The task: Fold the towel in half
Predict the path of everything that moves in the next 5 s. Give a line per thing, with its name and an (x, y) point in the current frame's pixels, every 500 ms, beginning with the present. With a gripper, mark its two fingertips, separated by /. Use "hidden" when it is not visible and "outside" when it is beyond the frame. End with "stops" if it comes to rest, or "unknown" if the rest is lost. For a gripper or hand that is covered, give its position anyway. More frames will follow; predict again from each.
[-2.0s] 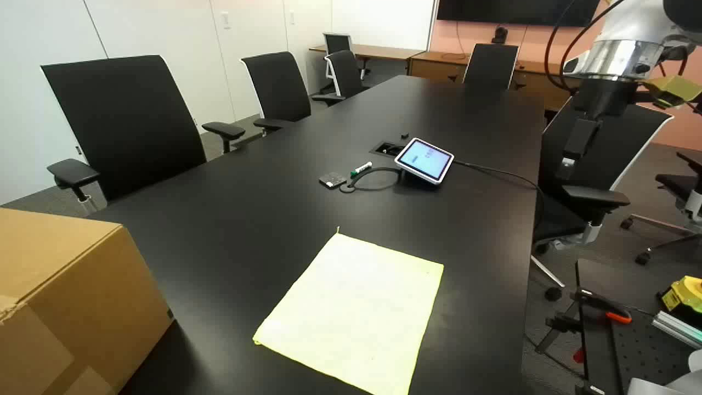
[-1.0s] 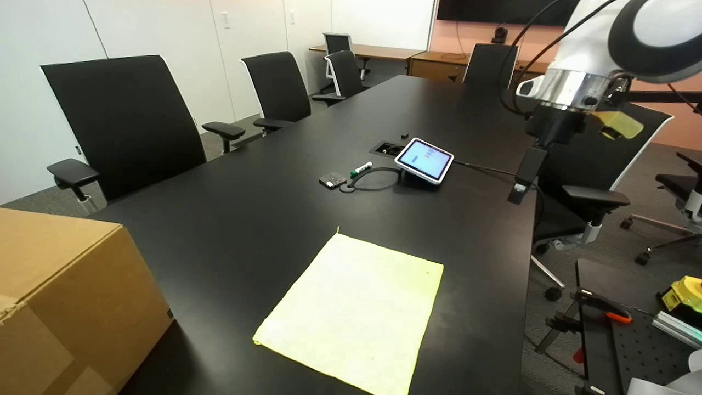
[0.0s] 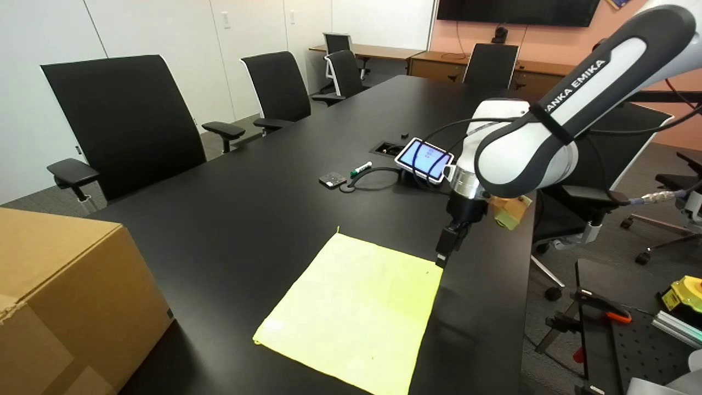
yellow towel: (360, 314) (360, 314) (360, 314) (360, 314) (361, 313) (361, 312) (359, 311) (350, 309) (341, 308) (332, 305) (328, 303)
gripper: (454, 250)/(441, 266) (437, 255)/(423, 272) (436, 261)/(423, 280) (435, 260)/(422, 279) (430, 264)/(422, 277) (422, 271)/(420, 273) (414, 267)/(412, 269) (392, 248)/(390, 250) (370, 232)/(367, 233) (346, 228)/(343, 230) (336, 222)/(326, 225)

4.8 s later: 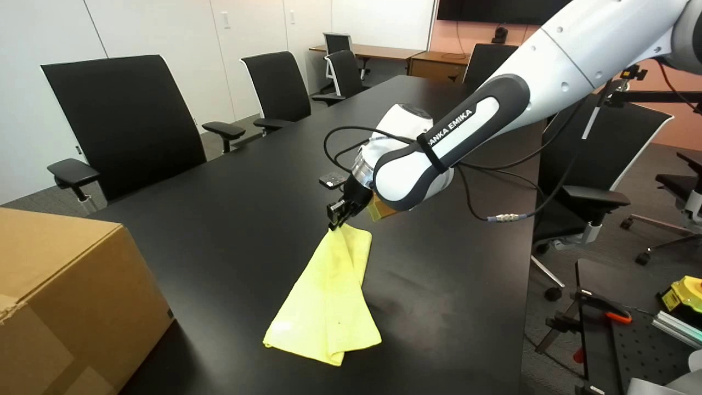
gripper: (337, 226)/(332, 228) (345, 217)/(327, 223) (374, 244)/(352, 255) (401, 285)/(383, 308) (399, 308)/(389, 339) (390, 313)/(383, 348) (374, 311)/(365, 346) (370, 313)/(362, 347) (369, 313)/(362, 343) (362, 317)/(360, 328) (359, 315)/(358, 318)

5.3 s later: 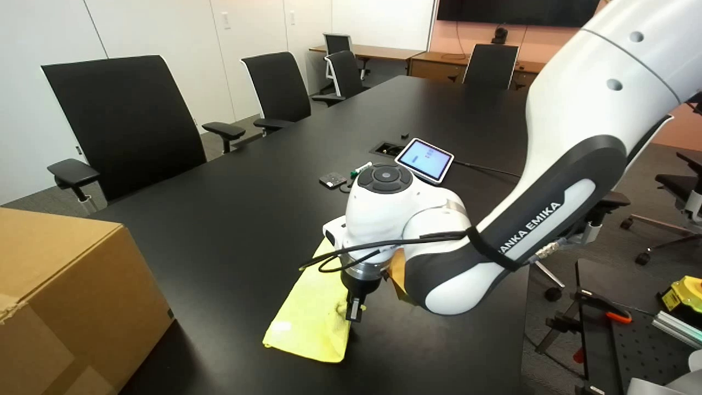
yellow towel: (324, 296) (318, 295) (312, 300) (296, 299) (287, 295) stops
gripper: (351, 308)/(351, 312) (329, 291)/(328, 295) (300, 307)/(299, 311) (272, 305)/(271, 309) (253, 271)/(249, 284) (258, 236)/(244, 268) (325, 202)/(311, 229) (388, 189)/(370, 209) (456, 179)/(438, 187) (545, 160)/(539, 165) (577, 139)/(581, 147)

